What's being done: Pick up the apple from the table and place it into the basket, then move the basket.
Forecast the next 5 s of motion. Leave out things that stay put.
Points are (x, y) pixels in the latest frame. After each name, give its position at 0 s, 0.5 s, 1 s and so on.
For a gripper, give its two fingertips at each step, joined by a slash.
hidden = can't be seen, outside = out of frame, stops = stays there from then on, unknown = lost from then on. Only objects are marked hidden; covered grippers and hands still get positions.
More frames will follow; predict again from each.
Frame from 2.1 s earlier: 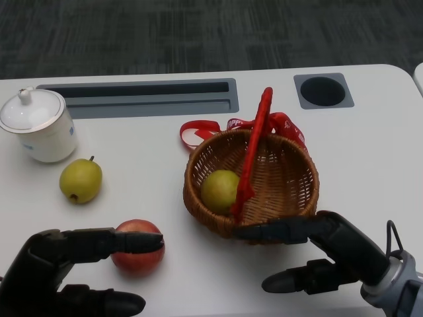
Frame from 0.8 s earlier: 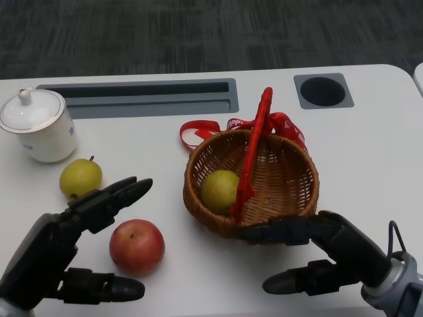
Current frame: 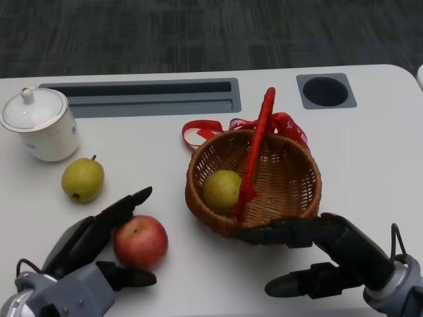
red apple: (141, 243) (144, 235) (148, 232) (152, 212) (158, 178) (170, 149) (206, 152) (218, 172) (254, 181) (277, 185) (277, 187)
left gripper: (157, 279)/(152, 189) (163, 264)/(150, 188) (167, 259)/(155, 191) (172, 243)/(162, 173) (179, 213)/(169, 141) (191, 188)/(183, 114) (223, 186)/(222, 115) (233, 204)/(236, 135) (228, 206)/(229, 115) (212, 211)/(211, 103) (186, 222)/(188, 120)
right gripper: (265, 289)/(236, 235) (266, 291)/(235, 238) (266, 292)/(235, 239) (266, 292)/(235, 240) (266, 293)/(235, 240) (266, 294)/(234, 242) (266, 300)/(234, 245) (268, 302)/(236, 247) (268, 302)/(236, 247) (283, 290)/(251, 235) (302, 262)/(270, 209)

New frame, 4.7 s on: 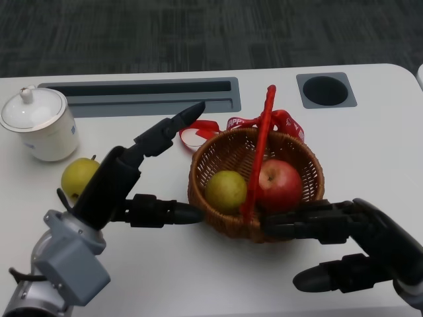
red apple: (278, 186) (277, 188) (277, 189) (280, 190) (286, 191) (288, 180) (290, 162) (302, 150) (313, 137) (345, 110) (356, 104)
wicker basket with red handle: (256, 180) (256, 180) (256, 180) (261, 178) (269, 177) (272, 169) (274, 156) (283, 140) (292, 124) (326, 106) (337, 101)
green pear: (226, 191) (226, 191) (226, 191) (231, 183) (239, 176) (242, 169) (245, 158) (255, 142) (265, 125) (301, 106) (313, 101)
left gripper: (204, 215)/(205, 104) (175, 226)/(176, 130) (166, 234)/(167, 147) (174, 238)/(175, 155) (181, 236)/(181, 155) (183, 232)/(181, 151) (182, 230)/(178, 149) (178, 238)/(173, 157) (174, 245)/(167, 164) (152, 283)/(147, 201) (145, 312)/(141, 233)
right gripper: (293, 282)/(261, 228) (308, 248)/(276, 196) (304, 227)/(272, 178) (294, 236)/(261, 190) (297, 249)/(260, 206) (297, 243)/(266, 200) (294, 226)/(272, 183) (305, 206)/(282, 166) (315, 186)/(291, 148) (337, 152)/(318, 120) (344, 149)/(327, 109)

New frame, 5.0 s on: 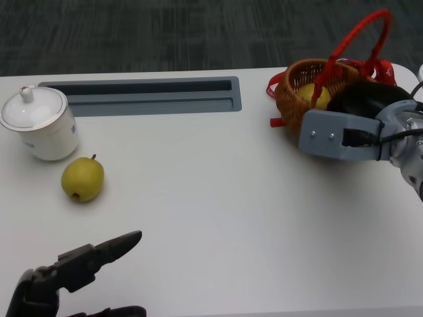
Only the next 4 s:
red apple: (356, 104) (344, 107) (345, 109) stops
green pear: (313, 101) (300, 110) stops
left gripper: (145, 312)/(141, 233) (153, 302)/(150, 223) (157, 292)/(155, 216) (161, 283)/(159, 209) (165, 274)/(164, 202) (164, 258)/(165, 188) (159, 248)/(162, 178) (156, 256)/(161, 182) (157, 260)/(165, 190)
right gripper: (344, 149)/(327, 109) (320, 159)/(327, 106) (339, 156)/(343, 91) (362, 153)/(362, 76) (397, 150)/(392, 61) (391, 166)/(383, 73) (338, 228)/(321, 128) (281, 240)/(263, 162) (262, 248)/(242, 182)

